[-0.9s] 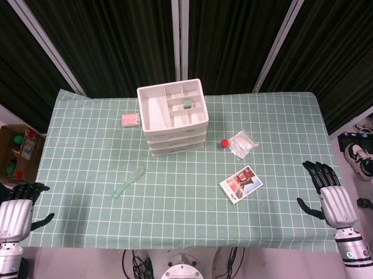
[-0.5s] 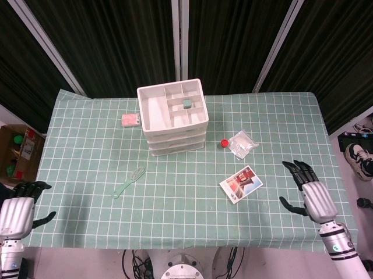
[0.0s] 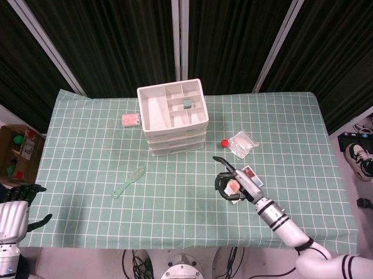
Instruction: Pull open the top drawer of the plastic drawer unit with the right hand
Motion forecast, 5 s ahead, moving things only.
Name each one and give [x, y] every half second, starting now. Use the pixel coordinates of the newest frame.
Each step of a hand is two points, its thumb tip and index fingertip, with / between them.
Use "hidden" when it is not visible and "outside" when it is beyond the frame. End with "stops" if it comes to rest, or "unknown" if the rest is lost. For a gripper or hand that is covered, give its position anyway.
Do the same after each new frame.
white plastic drawer unit: [174, 118] [174, 118] [174, 118] [171, 118] [171, 123] [171, 124] stops
clear plastic top drawer: [174, 118] [174, 118] [174, 118] [172, 118] [171, 123] [172, 132] [173, 134] [173, 134] [176, 145] [180, 154] [181, 155]
small green cube: [187, 103] [187, 103] [187, 103] [185, 103] [184, 109] [184, 110] stops
left robot hand: [51, 214]/[46, 189] [46, 216]/[40, 190] [45, 216]/[38, 191] [43, 217]/[36, 192] [44, 217]/[37, 192] [44, 218]/[37, 193] [44, 219]/[36, 194] [43, 220]/[35, 195] [43, 219]/[36, 194] [44, 219]/[36, 194] [41, 221]/[33, 196]
right robot hand: [220, 190]/[213, 158] [186, 172]/[180, 143] [176, 165]/[170, 138] [173, 161]/[165, 137] [175, 167]/[166, 145] [179, 178]/[167, 158] [191, 181]/[177, 153] [195, 171]/[182, 146] [203, 174]/[190, 157] [210, 183]/[196, 166] [212, 178]/[196, 158]

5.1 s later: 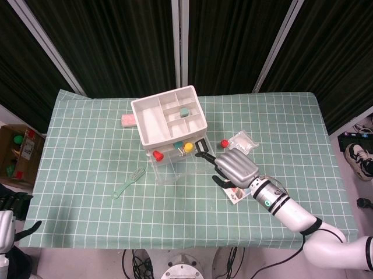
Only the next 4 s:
small black rectangular object: [202, 146] hidden hidden hidden hidden hidden [227, 156] [240, 167] [221, 171]
right robot hand: [213, 177]/[196, 155] [196, 158]/[185, 146] [199, 153]/[192, 142] [200, 151]/[194, 140] [200, 150]/[192, 139] [203, 153]/[194, 139] [227, 163]/[220, 145] [241, 174]/[237, 156] [224, 178]/[222, 161]

